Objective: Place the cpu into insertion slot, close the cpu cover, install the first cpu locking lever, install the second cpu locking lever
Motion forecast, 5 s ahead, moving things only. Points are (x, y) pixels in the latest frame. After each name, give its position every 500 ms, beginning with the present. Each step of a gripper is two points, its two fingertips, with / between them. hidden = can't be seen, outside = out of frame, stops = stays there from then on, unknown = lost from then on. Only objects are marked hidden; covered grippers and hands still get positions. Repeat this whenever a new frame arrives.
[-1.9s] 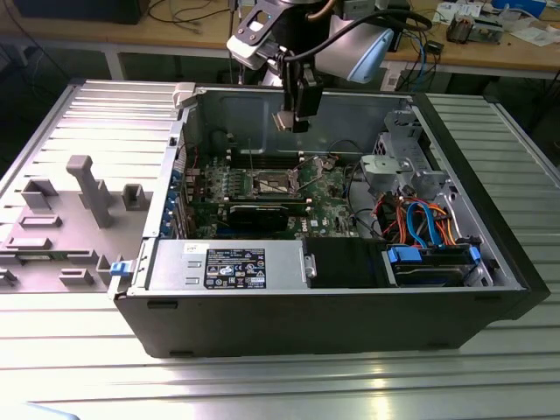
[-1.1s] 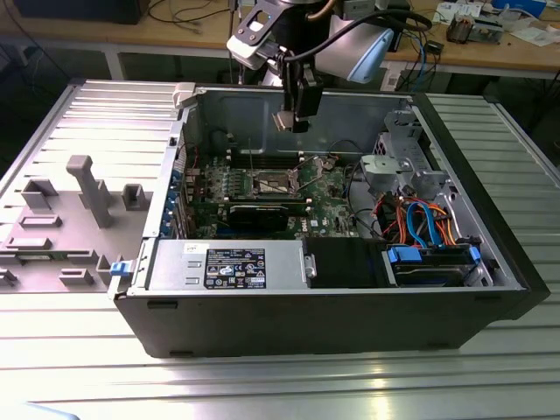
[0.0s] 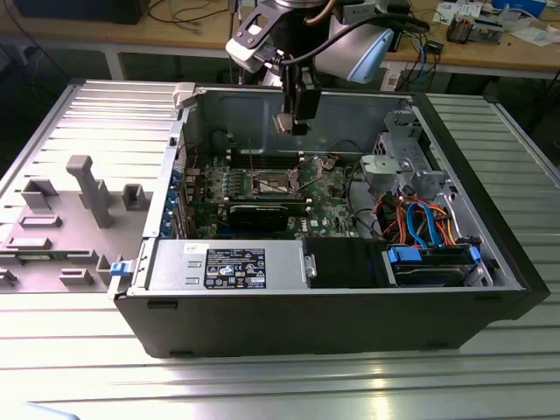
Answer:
square silver CPU chip: (290, 123) (290, 124) (290, 124) (290, 125) (290, 126) (290, 127) (291, 129) (291, 132) (291, 134) stops
gripper: (296, 143)/(290, 124) (296, 143)/(290, 125) (296, 143)/(290, 125) (296, 143)/(290, 125) (296, 144)/(291, 125) (295, 146)/(291, 127) (294, 149)/(292, 131) (293, 152)/(292, 133) (292, 155)/(292, 137) (292, 158)/(292, 140) (291, 160)/(292, 142)

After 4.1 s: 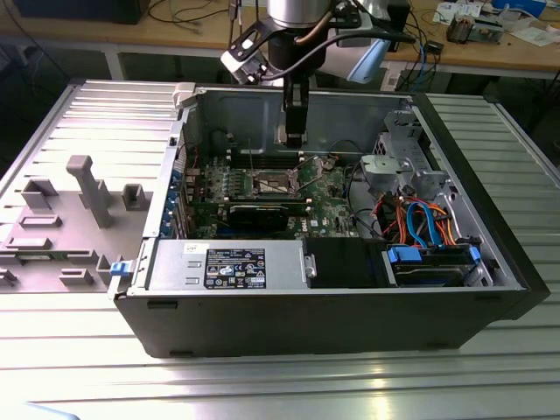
square silver CPU chip: (291, 135) (291, 136) (291, 138) (291, 140) (290, 142) (290, 143) (289, 145) (288, 147) (287, 150) stops
gripper: (292, 156)/(292, 137) (291, 158)/(292, 140) (291, 160)/(292, 142) (291, 160)/(292, 142) (291, 160)/(292, 142) (291, 161)/(292, 143) (290, 164)/(292, 146) (290, 167)/(291, 149) stops

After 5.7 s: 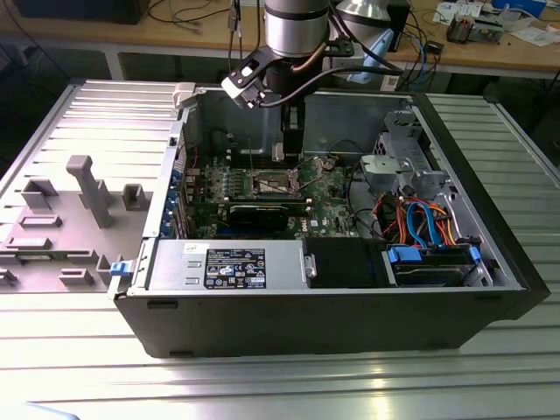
square silver CPU chip: (286, 152) (286, 153) (285, 155) (283, 157) (283, 158) (282, 159) (282, 161) (281, 162) (280, 165) (279, 167) (278, 169)
gripper: (290, 171)/(289, 152) (290, 171)/(289, 153) (290, 174)/(288, 156) (288, 175)/(286, 157) (287, 175)/(286, 157) (286, 176)/(285, 158) (285, 177)/(284, 159) (285, 180)/(283, 162) (284, 181)/(283, 164) (282, 183)/(281, 165) (281, 186)/(280, 168)

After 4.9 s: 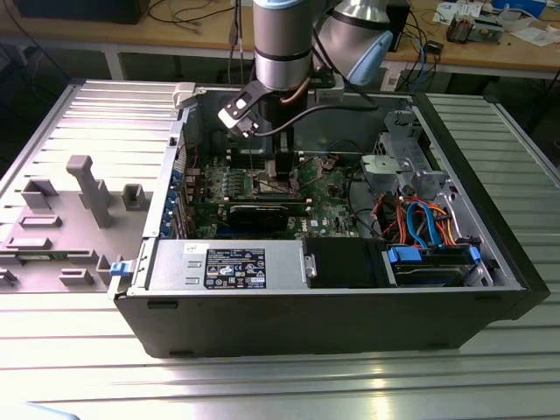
square silver CPU chip: (278, 169) (278, 171) (278, 172) (278, 174) (277, 175) (276, 176) (276, 177) stops

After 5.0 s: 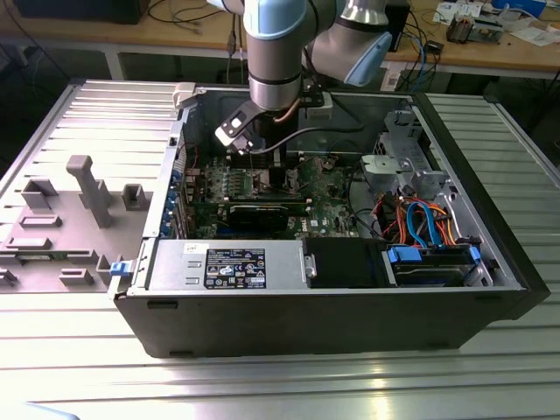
gripper: (276, 194)/(274, 177) (276, 194)/(274, 177) (276, 194)/(274, 177) (276, 195)/(274, 178) (276, 195)/(275, 178) (276, 197)/(274, 177) (276, 189)/(275, 167) (276, 185)/(275, 172) stops

